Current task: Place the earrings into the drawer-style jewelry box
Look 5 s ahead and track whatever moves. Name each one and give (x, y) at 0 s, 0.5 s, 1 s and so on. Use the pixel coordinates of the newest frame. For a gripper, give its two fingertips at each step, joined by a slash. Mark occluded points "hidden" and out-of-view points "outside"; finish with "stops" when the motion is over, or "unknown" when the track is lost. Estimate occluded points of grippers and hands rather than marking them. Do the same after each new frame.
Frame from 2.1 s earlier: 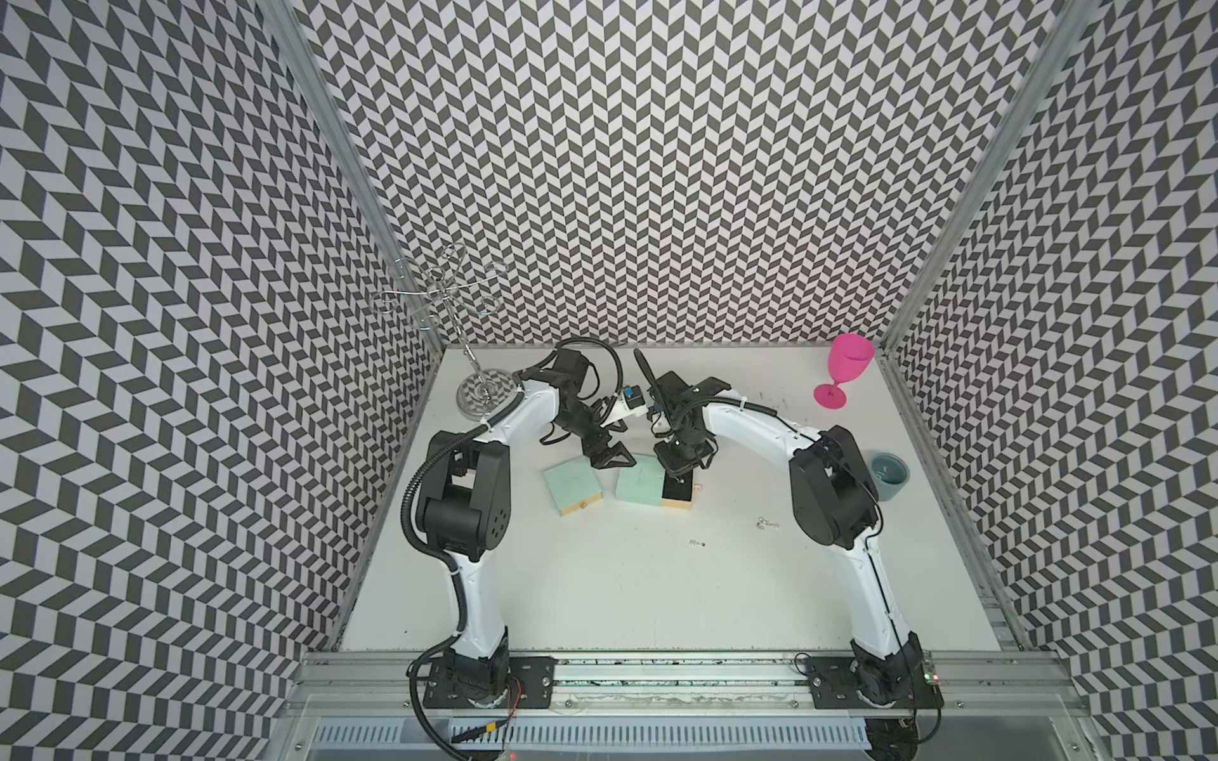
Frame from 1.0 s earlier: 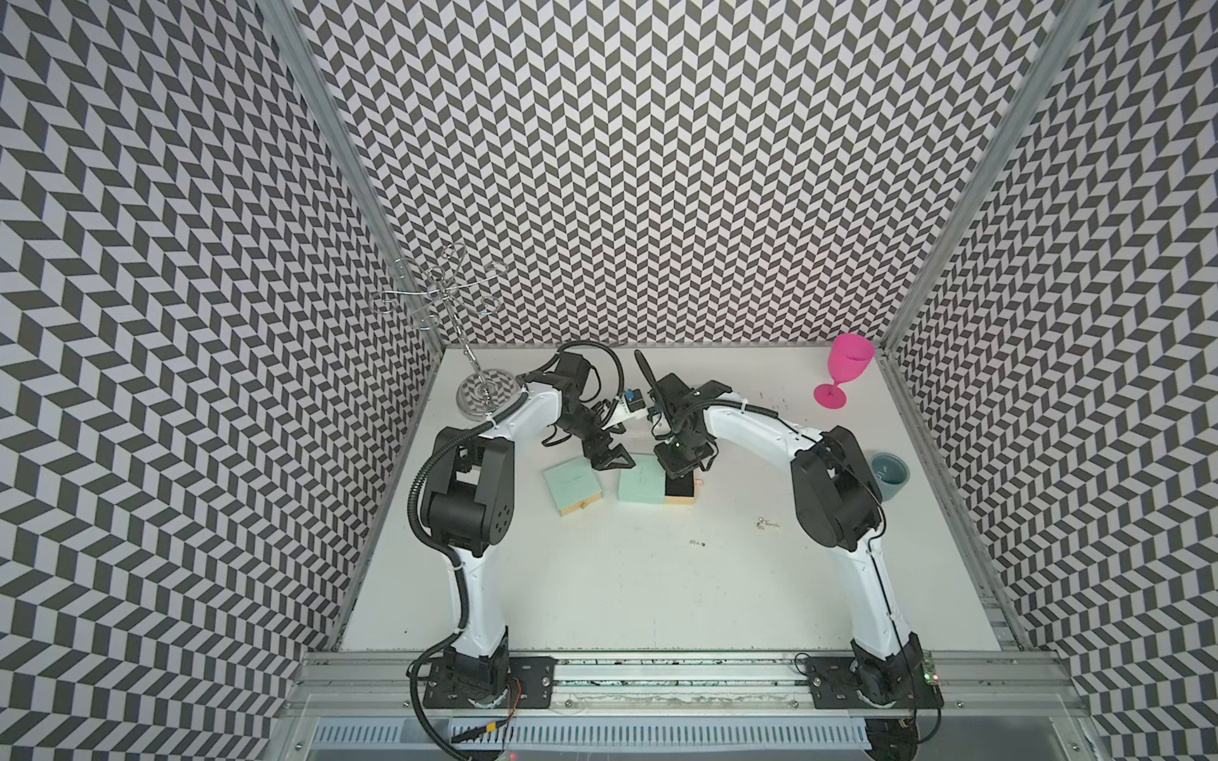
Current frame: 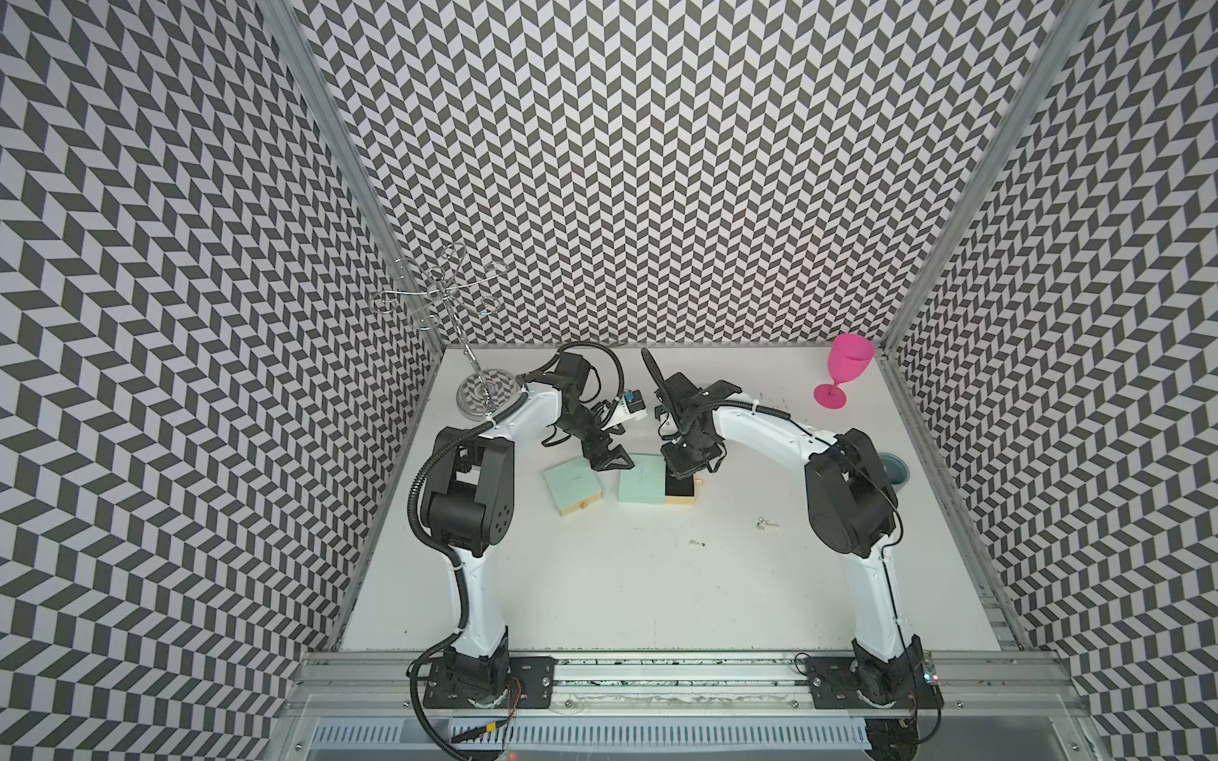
right gripper: (679, 479)/(685, 478) (680, 479)/(686, 477) (685, 472)/(691, 471) (713, 512)/(720, 510) (729, 524)/(736, 523) (740, 521)/(748, 519) (698, 535)/(706, 535) (695, 544)/(702, 544) (691, 548)/(697, 548) (690, 546)/(696, 546) (687, 532)/(693, 533)

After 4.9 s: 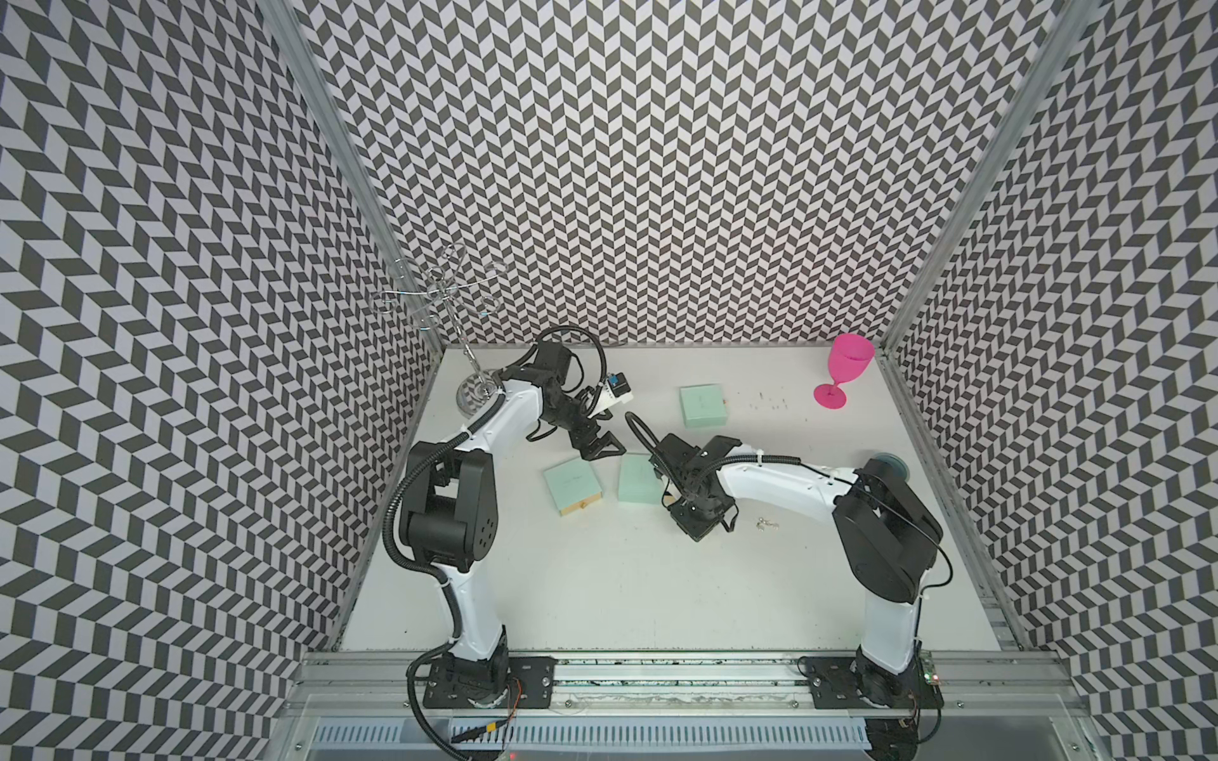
right gripper: (689, 537)/(695, 538) (681, 512)/(687, 514) (706, 495)/(714, 495) (750, 501)/(758, 501) (759, 521)/(766, 521) (755, 521)/(763, 521) stops

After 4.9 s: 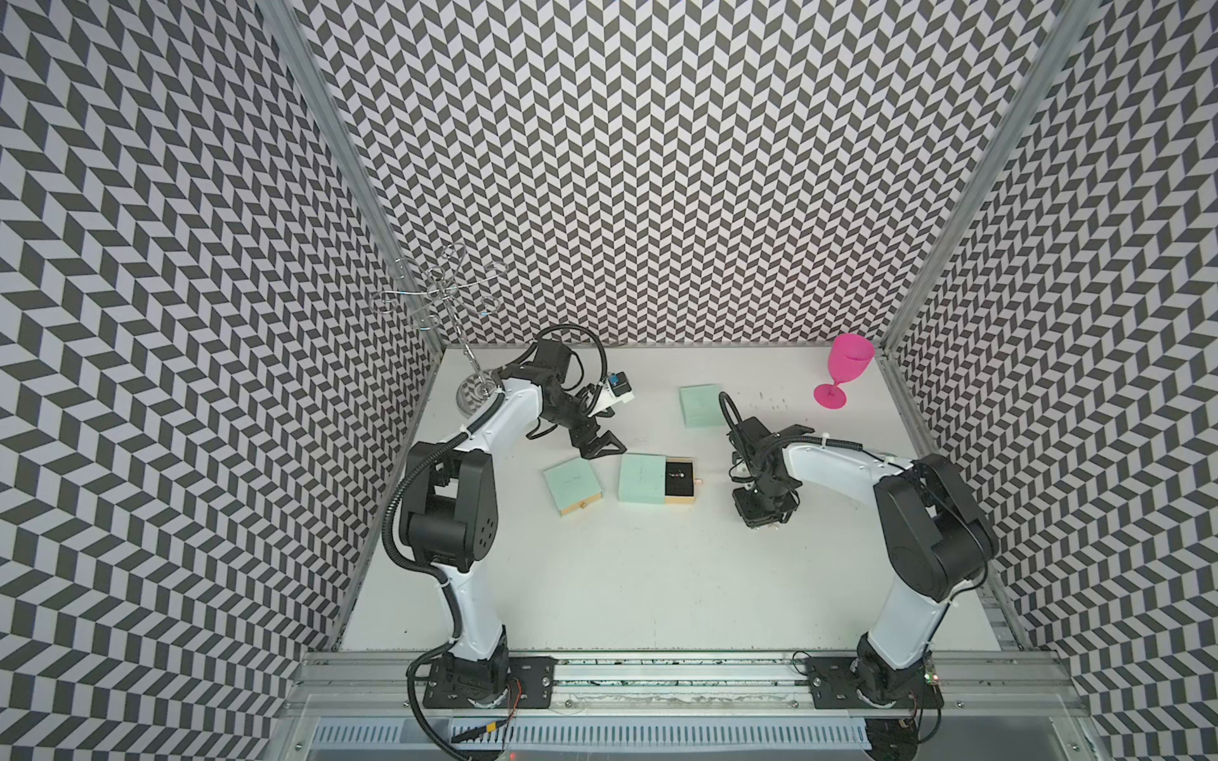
right gripper: (752, 527)/(757, 525) (749, 526)/(755, 524) (746, 524)/(752, 522) (744, 523)/(750, 521) (744, 523)/(749, 521) (742, 523)/(748, 521) (738, 520)/(744, 518) (719, 504)/(725, 503) (700, 489)/(706, 487) (686, 479)/(692, 478) (679, 479)/(685, 478)

